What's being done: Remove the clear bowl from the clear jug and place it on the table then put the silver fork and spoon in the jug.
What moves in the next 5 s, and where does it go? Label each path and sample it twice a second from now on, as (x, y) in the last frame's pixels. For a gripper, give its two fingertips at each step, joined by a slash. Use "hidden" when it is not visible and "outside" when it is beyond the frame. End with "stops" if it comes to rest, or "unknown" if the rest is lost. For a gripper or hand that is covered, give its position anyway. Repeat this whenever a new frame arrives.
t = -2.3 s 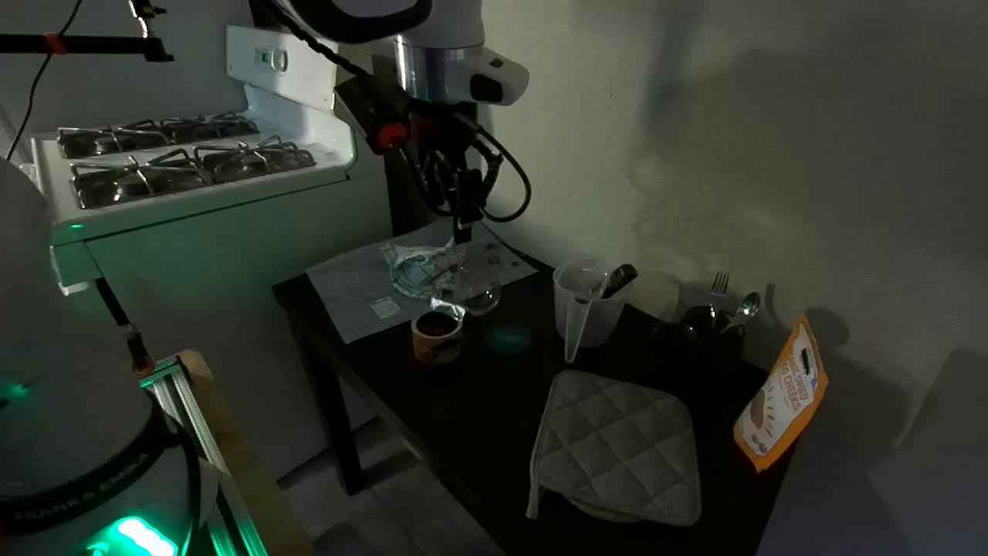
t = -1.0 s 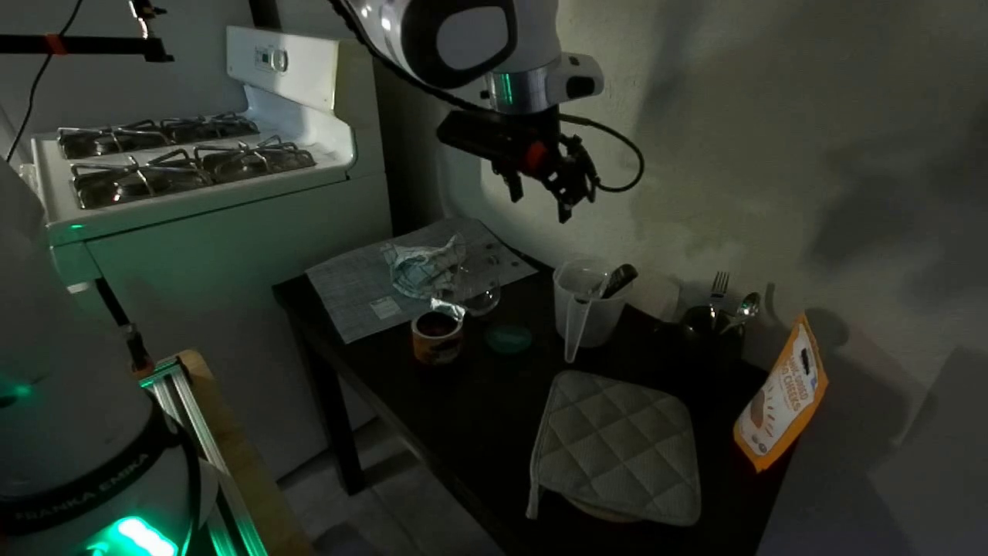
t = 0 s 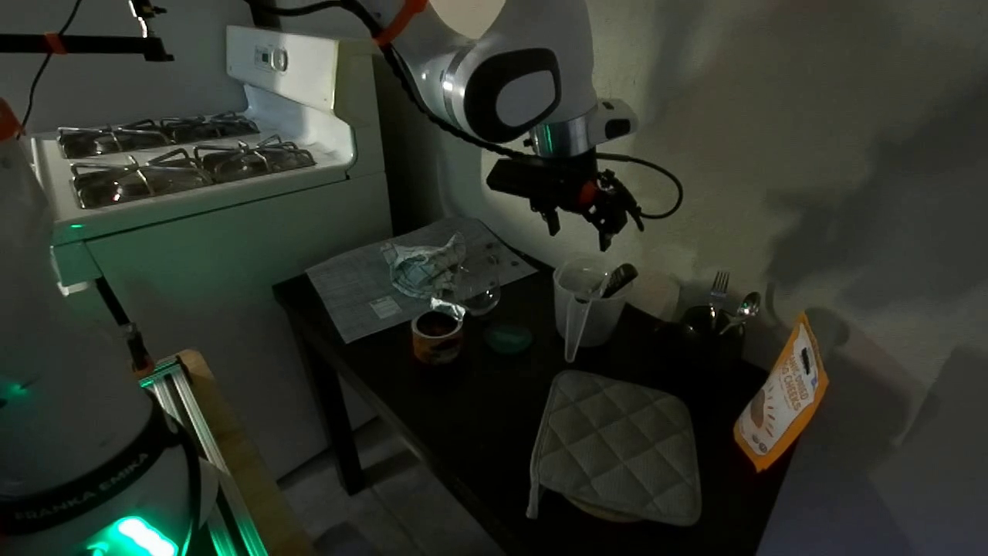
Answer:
small clear plastic bowl: (585, 284) (585, 284) (585, 284) (585, 284) (582, 281) (579, 265) (556, 252) (511, 296) (480, 361) (469, 402) (472, 415)
gripper: (605, 247)/(558, 234) (609, 272)/(563, 254) (624, 281)/(579, 266) (616, 290)/(581, 279) (606, 299)/(595, 295) (602, 275)/(598, 273) (594, 255)/(588, 254) (544, 335)/(538, 332) (507, 385)/(502, 382) (489, 438)/(485, 433) (530, 437)/(504, 412)

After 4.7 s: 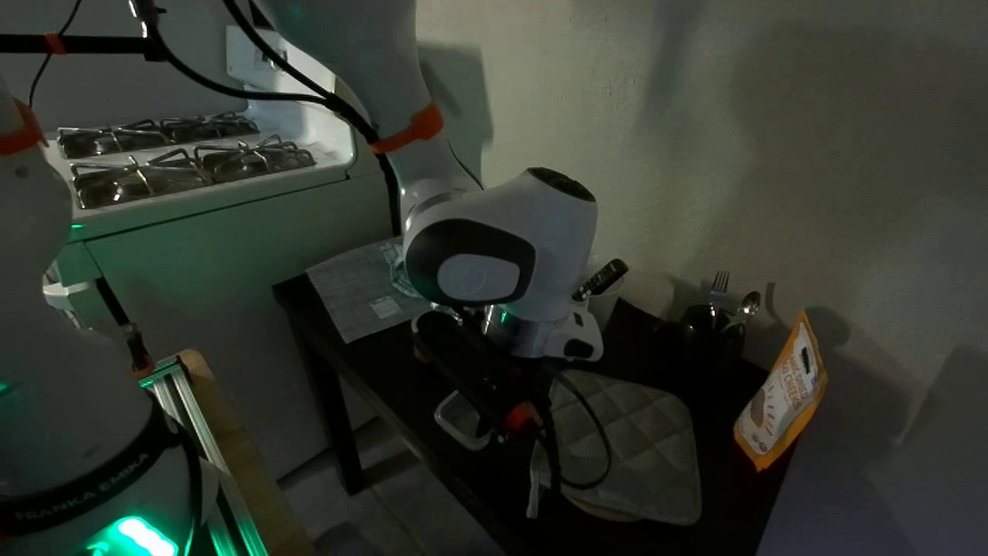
orange and white snack pouch: (783, 397) (783, 397) (783, 397) (783, 397) (783, 397) (783, 397) (784, 397) (792, 400) (799, 401) stops
gripper: (494, 446)/(484, 435) (586, 406)/(543, 368) (662, 352)/(600, 309) (681, 292)/(616, 259) (712, 301)/(643, 284) (741, 314)/(672, 296) (740, 305)/(685, 290) (731, 318)/(696, 308) (722, 314)/(692, 306) (723, 313)/(694, 305) (730, 320)/(702, 312)

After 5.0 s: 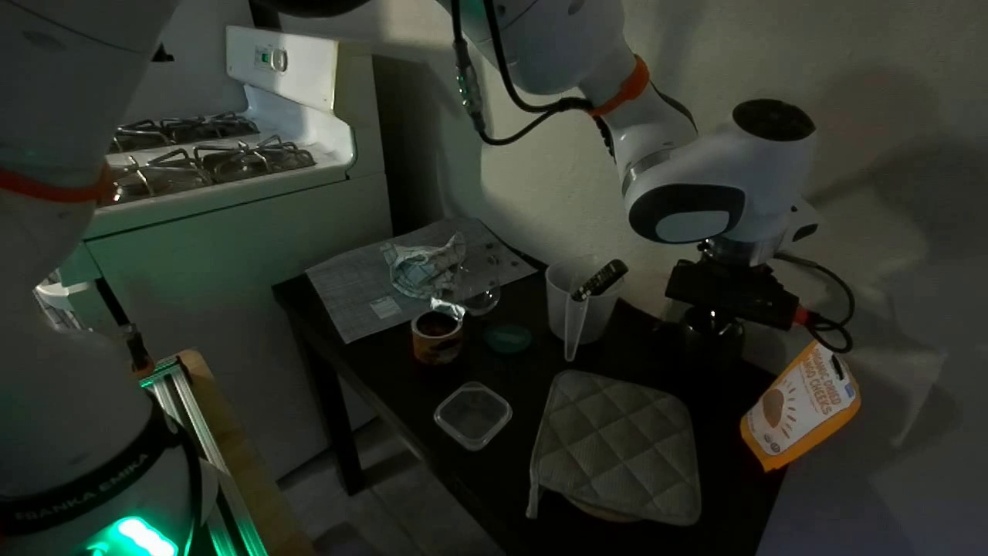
orange and white snack pouch: (801, 405) (800, 402) (800, 402) (800, 402) (799, 401) (797, 401) (793, 399) (775, 392) (758, 385) (753, 388) (748, 392)
gripper: (730, 320)/(702, 312) (717, 316)/(696, 311) (716, 315)/(698, 311) (709, 315)/(708, 315) (720, 320)/(696, 315) (719, 322)/(699, 317) (724, 323)/(699, 319) (713, 316)/(696, 314) (686, 321)/(685, 321) (695, 320)/(694, 320) (701, 323)/(700, 323)

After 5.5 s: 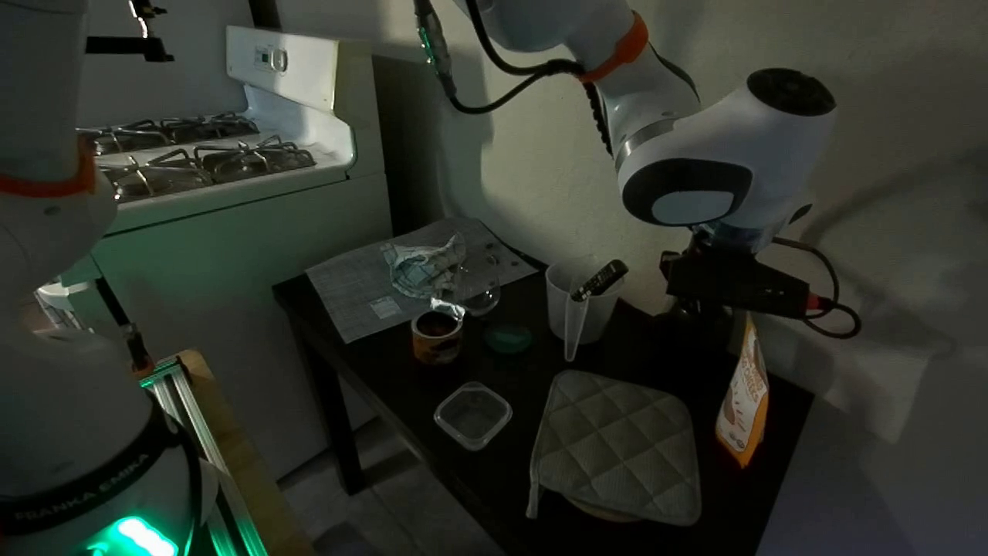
silver fork: (698, 312) (697, 309) (696, 305) (696, 304) (698, 302) (703, 298) (708, 291) (702, 283) (706, 264) (691, 243) (664, 226)
silver spoon: (695, 314) (693, 310) (692, 307) (692, 306) (695, 304) (702, 299) (709, 293) (704, 284) (709, 266) (694, 246) (667, 229)
gripper: (707, 308)/(688, 304) (729, 295)/(676, 286) (713, 281)/(657, 272) (699, 283)/(669, 278) (703, 282)/(682, 279) (698, 281)/(694, 280) (704, 274)/(701, 273) (693, 263)/(689, 263) (696, 237)/(692, 237) (683, 216)/(680, 216) (645, 198)/(641, 199)

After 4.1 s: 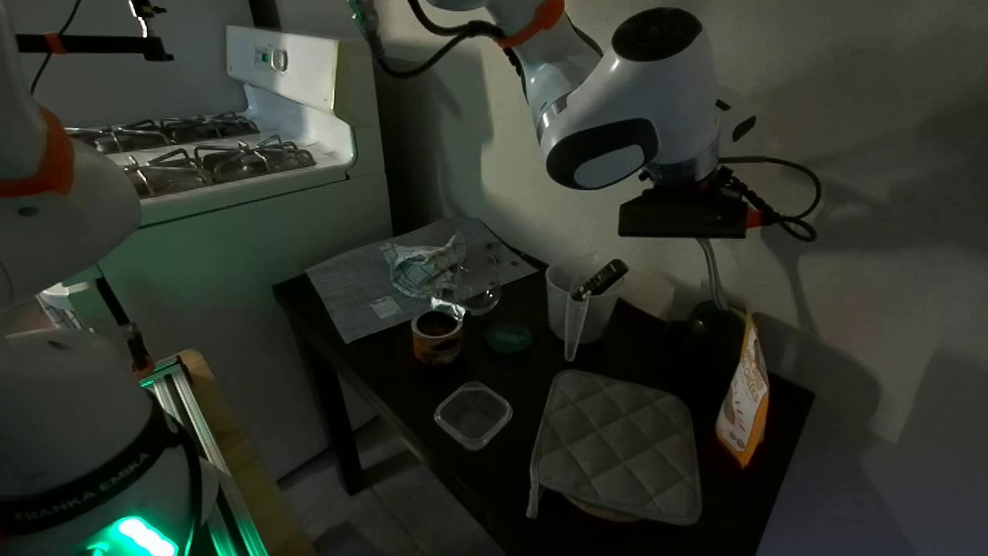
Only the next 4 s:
silver fork: (709, 258) (684, 238) (652, 227) (606, 230) (578, 239) (565, 253) (554, 266) (555, 273) (554, 283)
silver spoon: (712, 261) (688, 241) (655, 230) (609, 233) (581, 242) (568, 255) (557, 268) (557, 274) (556, 284)
gripper: (696, 230)/(692, 230) (676, 212)/(672, 212) (630, 196)/(626, 197) (580, 202)/(577, 203) (553, 212)/(550, 213) (542, 231)/(538, 232) (540, 237)/(537, 237) (543, 242)/(540, 242) (558, 252)/(531, 252)

